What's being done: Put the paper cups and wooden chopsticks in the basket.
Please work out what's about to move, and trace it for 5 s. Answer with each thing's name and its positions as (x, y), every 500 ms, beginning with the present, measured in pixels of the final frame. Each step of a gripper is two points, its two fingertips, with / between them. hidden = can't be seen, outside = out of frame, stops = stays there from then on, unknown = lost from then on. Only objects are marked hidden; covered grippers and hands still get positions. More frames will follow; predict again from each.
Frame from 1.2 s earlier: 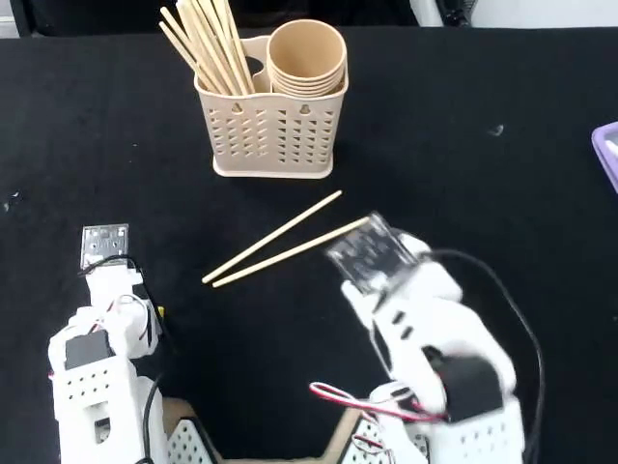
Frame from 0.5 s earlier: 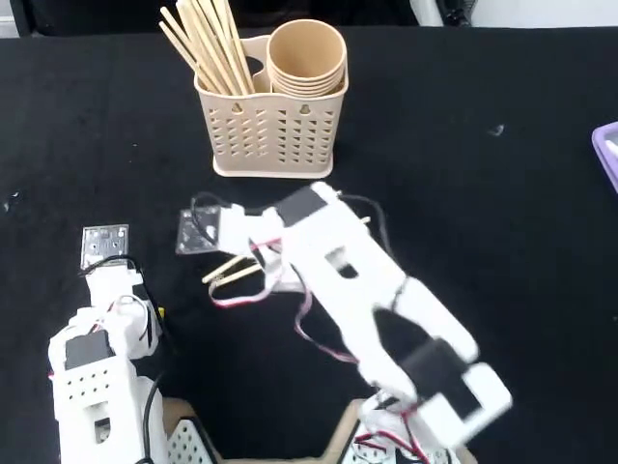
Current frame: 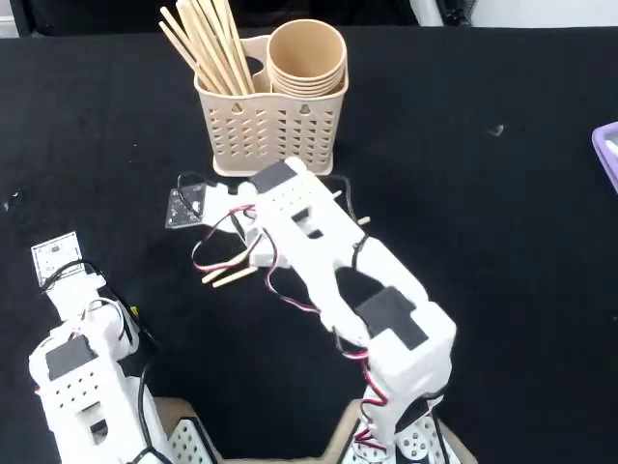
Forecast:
wooden chopstick: (272, 237) (272, 237) (272, 237) (282, 256) (303, 269) (311, 276) (312, 280) (312, 281) (302, 246) (278, 156) (253, 65)
wooden chopstick: (291, 252) (291, 252) (290, 248) (293, 260) (311, 269) (319, 274) (321, 276) (320, 277) (309, 245) (283, 155) (256, 66)
right gripper: (267, 261)/(264, 222) (274, 267)/(264, 227) (271, 260)/(262, 233) (272, 263)/(271, 252) (291, 270)/(293, 262) (296, 276)/(298, 267) (295, 280)/(297, 269) (294, 281)/(296, 270) (288, 248)/(291, 240) (269, 159)/(275, 153) (250, 71)/(258, 67)

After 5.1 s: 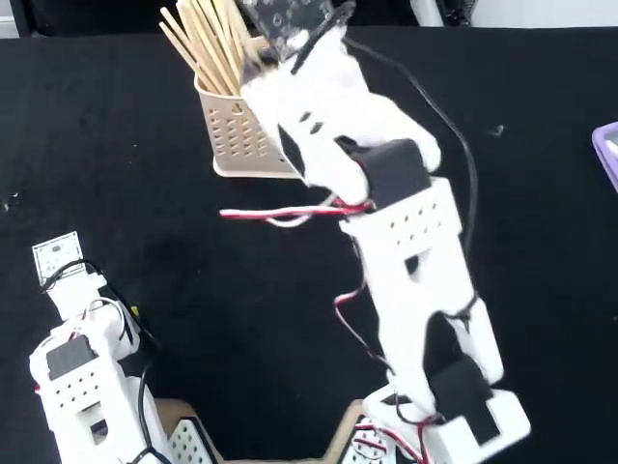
wooden chopstick: (248, 47) (217, 31) (209, 47) (200, 70) stops
wooden chopstick: (251, 48) (221, 33) (212, 48) (203, 66) stops
left gripper: (122, 310)/(112, 313) (122, 310)/(112, 313) (122, 310)/(112, 313) (125, 310)/(116, 312) (144, 307)/(134, 308) (162, 304)/(153, 304) (181, 311)/(171, 309) (170, 300)/(160, 300) (174, 315)/(164, 315) stops
right gripper: (246, 53)/(255, 49) (205, 19)/(216, 14) (204, 31)/(220, 26) (228, 41)/(261, 35) (299, 155)/(320, 149) (370, 270)/(380, 264) (432, 281)/(443, 279) (407, 277)/(418, 277) (394, 312)/(406, 312) stops

